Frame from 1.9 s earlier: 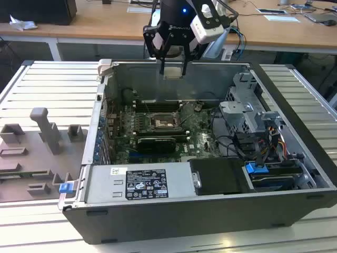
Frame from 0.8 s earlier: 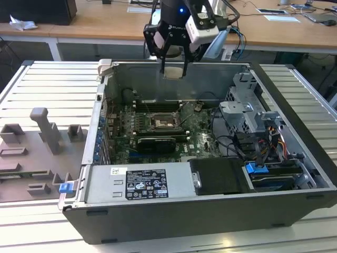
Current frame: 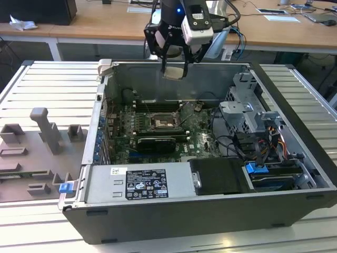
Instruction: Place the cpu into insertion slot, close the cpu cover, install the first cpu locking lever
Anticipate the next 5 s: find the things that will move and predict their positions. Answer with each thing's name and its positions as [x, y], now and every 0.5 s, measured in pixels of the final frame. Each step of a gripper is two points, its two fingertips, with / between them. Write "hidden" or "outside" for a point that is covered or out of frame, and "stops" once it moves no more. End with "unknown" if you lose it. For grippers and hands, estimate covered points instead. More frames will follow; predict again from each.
square silver CPU chip: [174, 73] [174, 74] [174, 74] [174, 75] [174, 75] [175, 77] [175, 79] stops
gripper: [184, 84]/[166, 81] [184, 85]/[166, 81] [185, 86]/[167, 81] [185, 87]/[168, 81] [185, 88]/[168, 82] [185, 90]/[169, 84] [185, 92]/[170, 84] stops

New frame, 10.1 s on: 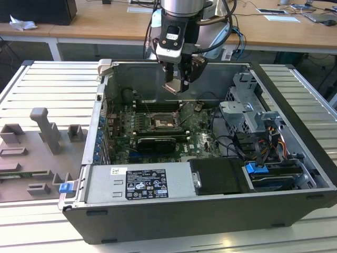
gripper: [184, 100]/[171, 91] [184, 100]/[171, 92] [184, 101]/[171, 92] [184, 101]/[171, 93] [184, 102]/[171, 93] [184, 103]/[172, 93] [183, 104]/[173, 94] [183, 106]/[174, 95] [182, 107]/[174, 96] stops

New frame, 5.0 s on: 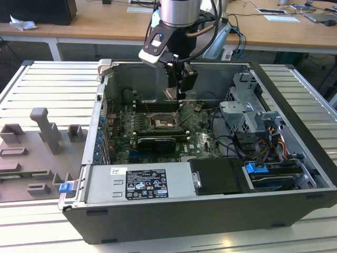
square silver CPU chip: [174, 93] [174, 94] [174, 95] [173, 95] [173, 96] [173, 97] [173, 98] [173, 99] [173, 100] [172, 101] [172, 103]
gripper: [181, 108]/[173, 97] [181, 109]/[173, 98] [181, 110]/[173, 99] [181, 110]/[173, 99] [181, 111]/[173, 100] [180, 112]/[173, 101] [180, 113]/[173, 102] [180, 113]/[173, 102] [180, 114]/[173, 103] stops

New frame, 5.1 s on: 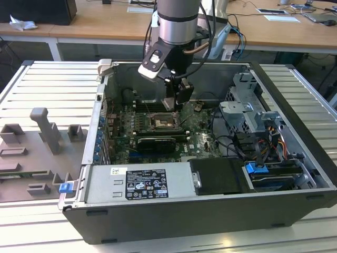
square silver CPU chip: [172, 103] [171, 107] [171, 110] [168, 113] [165, 115] [165, 118] [164, 119] stops
gripper: [179, 117]/[172, 106] [178, 121]/[172, 110] [177, 125]/[173, 113] [172, 129]/[169, 117] [168, 129]/[166, 118] [167, 131]/[166, 120] [167, 133]/[165, 122] stops

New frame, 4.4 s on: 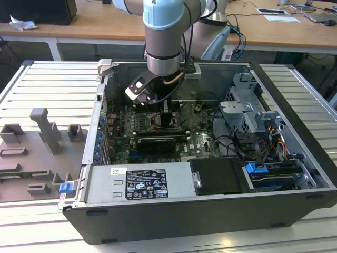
gripper: [167, 135]/[165, 124] [167, 135]/[165, 124] [167, 135]/[165, 124] [167, 136]/[165, 123] [167, 134]/[165, 121] [166, 131]/[165, 125] [166, 128]/[166, 127] stops

